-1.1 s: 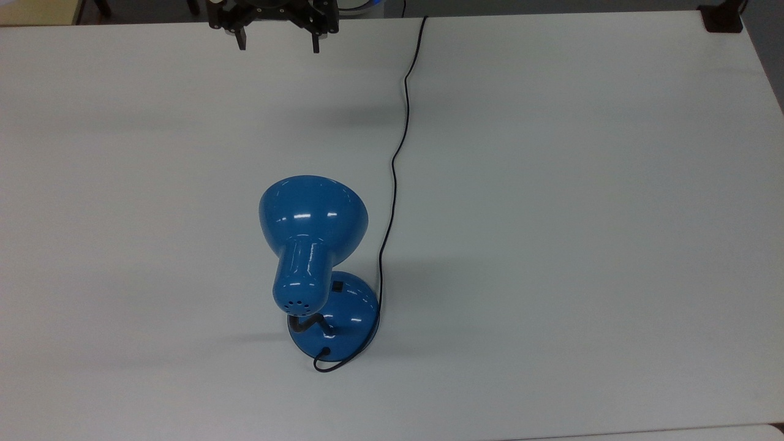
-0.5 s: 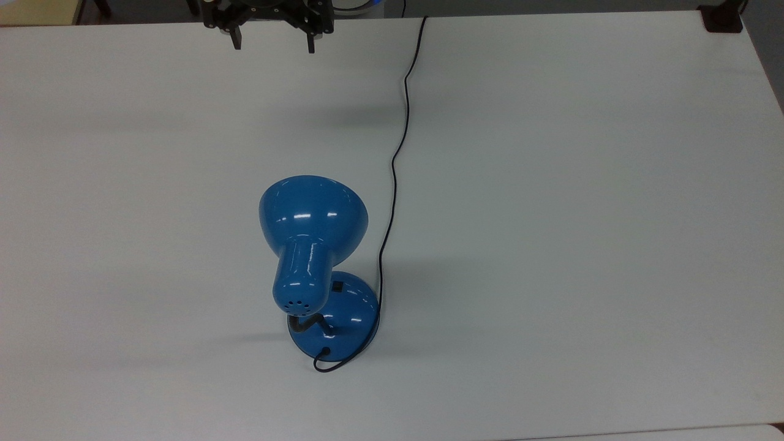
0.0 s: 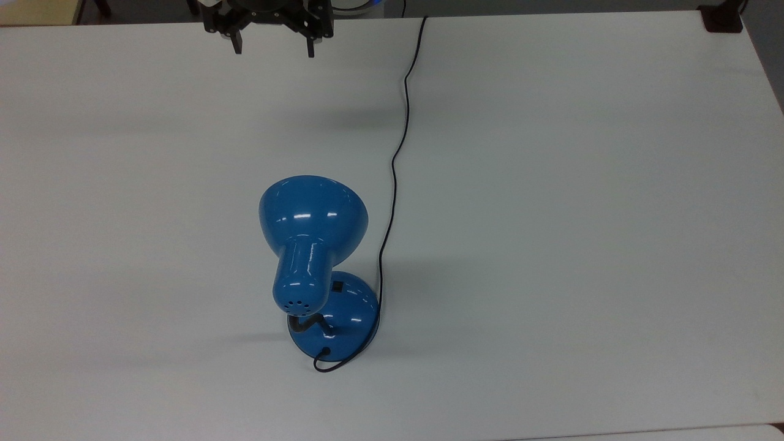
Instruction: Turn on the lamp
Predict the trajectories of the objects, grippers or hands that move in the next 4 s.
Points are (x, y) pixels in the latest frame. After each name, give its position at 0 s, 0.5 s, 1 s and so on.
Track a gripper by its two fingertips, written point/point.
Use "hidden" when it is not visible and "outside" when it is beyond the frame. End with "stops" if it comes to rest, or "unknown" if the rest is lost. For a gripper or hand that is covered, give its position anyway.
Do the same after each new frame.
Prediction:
gripper: (243, 50)/(308, 53) (282, 125)/(302, 124) (309, 227)/(310, 227) (325, 271)/(326, 271) (338, 290)/(339, 290) (341, 293)/(342, 293) (335, 305)/(336, 305) (322, 246)/(323, 246) (274, 85)/(319, 87)

